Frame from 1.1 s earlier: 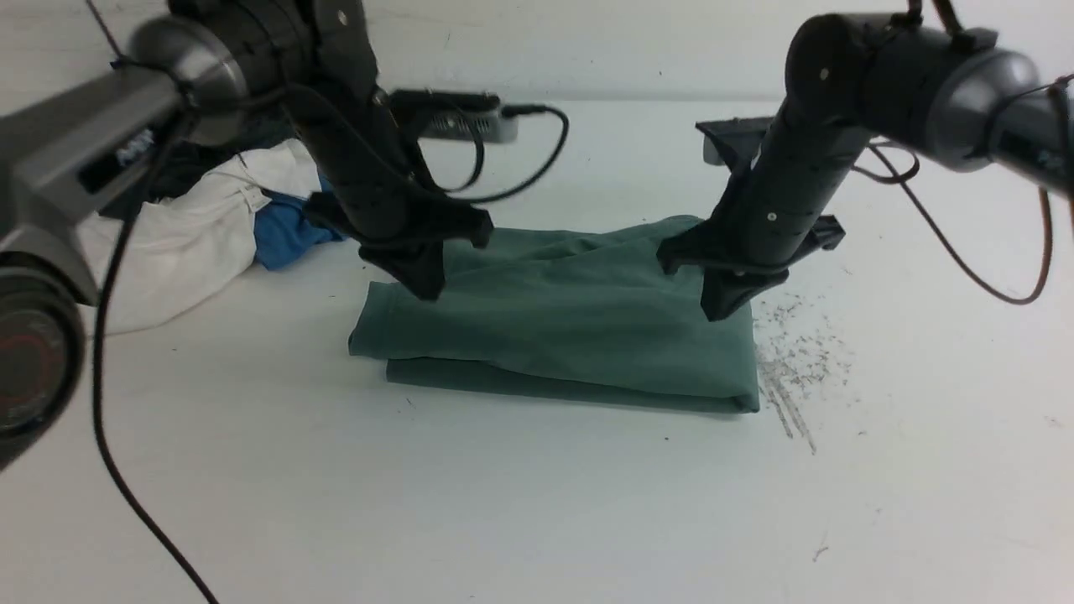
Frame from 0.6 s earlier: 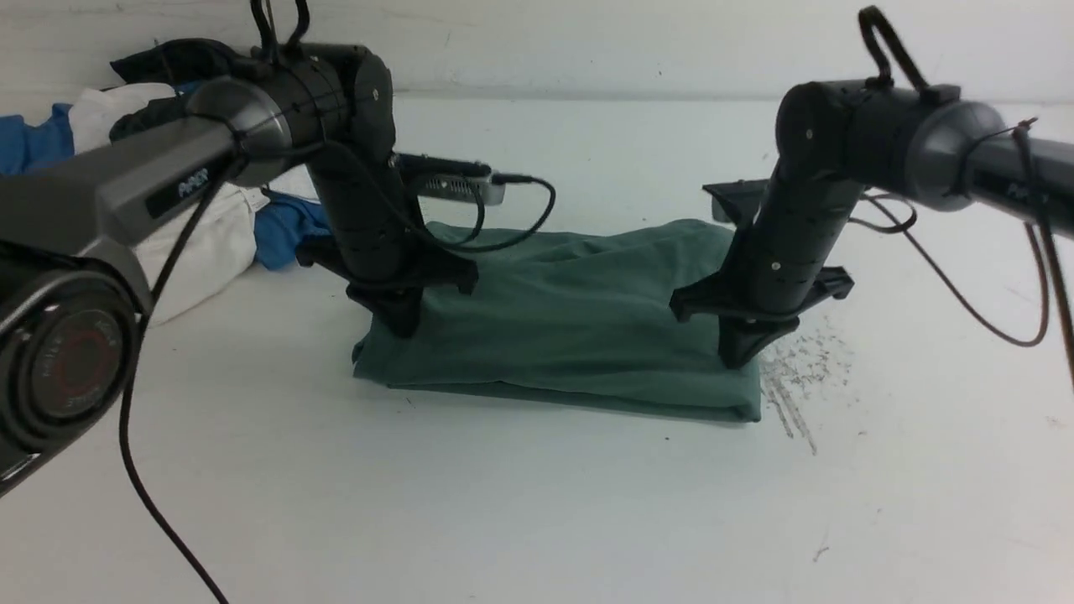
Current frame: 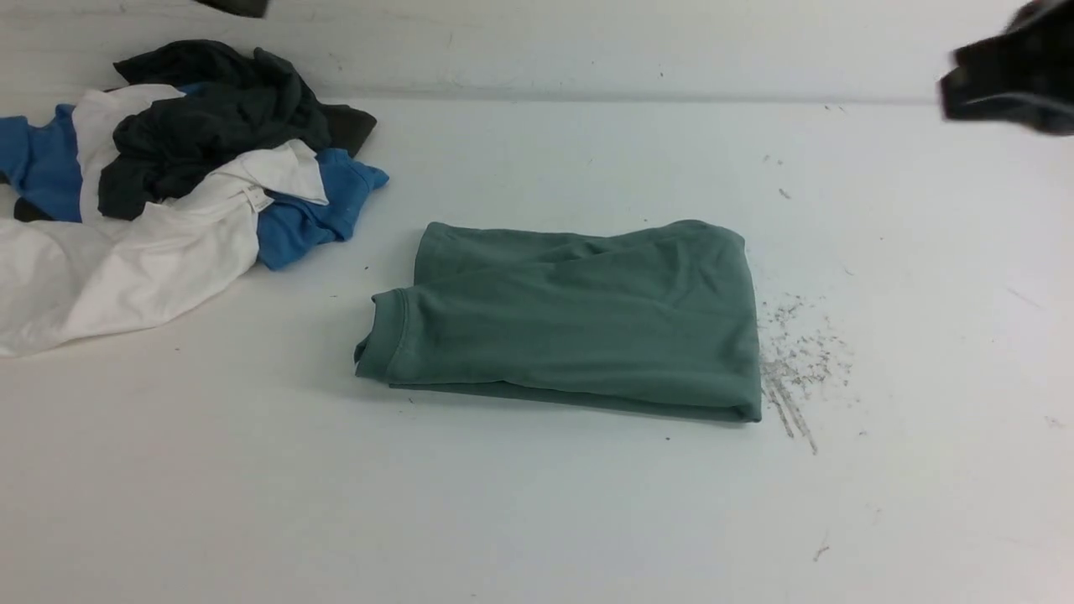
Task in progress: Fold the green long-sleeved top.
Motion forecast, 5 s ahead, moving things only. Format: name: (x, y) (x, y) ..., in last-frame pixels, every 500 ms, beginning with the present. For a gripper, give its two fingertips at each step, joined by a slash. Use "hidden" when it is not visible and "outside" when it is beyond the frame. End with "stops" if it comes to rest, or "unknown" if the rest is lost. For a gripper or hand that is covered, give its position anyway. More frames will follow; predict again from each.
robot's left gripper: outside outside outside outside outside (37, 602)/(37, 602) stops
robot's right gripper: (975, 89)/(977, 89) outside outside outside outside outside outside outside outside stops

